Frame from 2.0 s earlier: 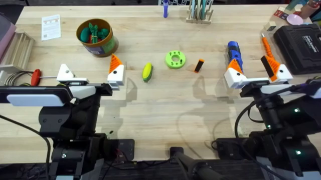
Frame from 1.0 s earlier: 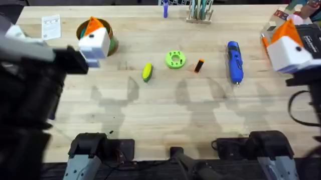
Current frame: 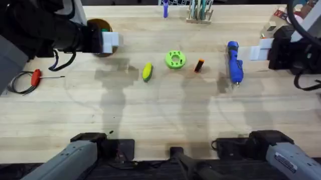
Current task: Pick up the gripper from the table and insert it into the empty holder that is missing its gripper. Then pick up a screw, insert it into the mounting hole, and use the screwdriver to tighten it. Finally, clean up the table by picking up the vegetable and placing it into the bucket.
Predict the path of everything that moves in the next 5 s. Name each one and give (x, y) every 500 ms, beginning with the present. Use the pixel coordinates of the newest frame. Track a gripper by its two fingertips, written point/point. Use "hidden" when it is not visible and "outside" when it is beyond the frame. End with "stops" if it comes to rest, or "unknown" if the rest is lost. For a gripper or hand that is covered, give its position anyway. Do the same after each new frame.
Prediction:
yellow and green toy corn: (147, 72) (147, 72) (147, 72) (143, 70) stops
robot's left gripper: (87, 41)/(115, 41) (123, 55)/(147, 61) (135, 67)/(155, 72) (146, 72)/(146, 72) (146, 72)/(146, 72) (142, 48)/(142, 48) (133, 41)/(144, 44) (124, 39)/(152, 45) (121, 45)/(148, 52) (115, 24)/(145, 32) (95, 29)/(126, 34)

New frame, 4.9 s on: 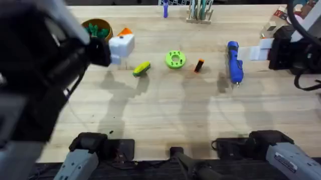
robot's left gripper: (96, 26)/(127, 30) (103, 42)/(132, 52) (115, 53)/(142, 67) (139, 70)/(157, 90) (146, 76)/(161, 100) (149, 79)/(163, 105) stops
robot's right gripper: (242, 51)/(272, 50) (242, 51)/(272, 50) (242, 51)/(272, 50) (242, 51)/(272, 50) (242, 51)/(272, 50) (242, 51)/(272, 50) (242, 51)/(272, 50) (242, 51)/(272, 50) (241, 53)/(269, 56) (232, 57)/(258, 62) (225, 48)/(254, 57)

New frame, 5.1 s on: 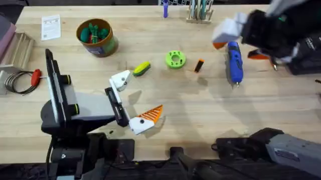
orange gripper finger with black pad: (199, 66) (199, 66) (199, 66) (199, 66) (199, 66) (199, 66) (199, 66) (200, 64) (202, 57) (193, 51) (177, 46)
robot's right gripper: (219, 44)/(249, 54) (197, 51)/(223, 59) (189, 53)/(210, 62) (191, 59)/(209, 67) (194, 61)/(208, 67) (194, 62)/(207, 67) (196, 60)/(206, 64) (201, 62)/(201, 62) (202, 60)/(202, 60) (204, 39)/(204, 39) (182, 44)/(182, 44)

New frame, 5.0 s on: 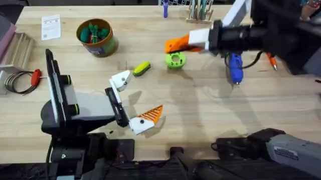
orange gripper finger with black pad: (177, 46) (165, 67) (159, 69) (153, 77) (148, 83) (144, 82) (139, 80) (136, 79) stops
robot's right gripper: (182, 44)/(182, 44) (173, 63)/(173, 63) (168, 64)/(168, 64) (163, 74)/(163, 74) (158, 81)/(158, 81) (151, 78)/(151, 78) (146, 77)/(146, 77) (143, 76)/(143, 76) stops

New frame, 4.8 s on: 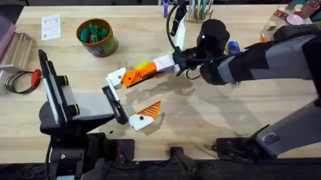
orange gripper finger with black pad: (134, 78) (135, 78) (136, 79) (137, 80) (142, 78) (137, 87) (135, 84) (133, 82) (130, 80) (128, 79) (127, 78)
robot's right gripper: (141, 74)/(141, 74) (140, 77)/(140, 77) (140, 78)/(140, 78) (145, 77)/(145, 77) (150, 76)/(150, 76) (146, 84)/(146, 84) (142, 83)/(142, 83) (140, 79)/(140, 79) (137, 75)/(137, 75) (132, 74)/(132, 74) (130, 73)/(130, 73)

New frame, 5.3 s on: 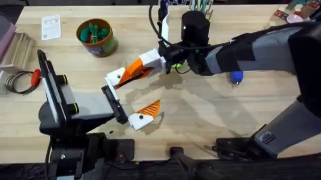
small black screw: hidden hidden (181, 61) (181, 61) (181, 61) (181, 61) (181, 61) (181, 61) (181, 62) (183, 43) (184, 30)
robot's right gripper: (130, 73)/(130, 73) (123, 65)/(129, 76) (140, 52)/(149, 65) (171, 38)/(190, 38) (178, 56)/(192, 50) (177, 61)/(188, 57) (176, 61)/(184, 59) (180, 60)/(182, 59) (181, 60)/(181, 60) (182, 45)/(182, 45) (179, 25)/(179, 25)

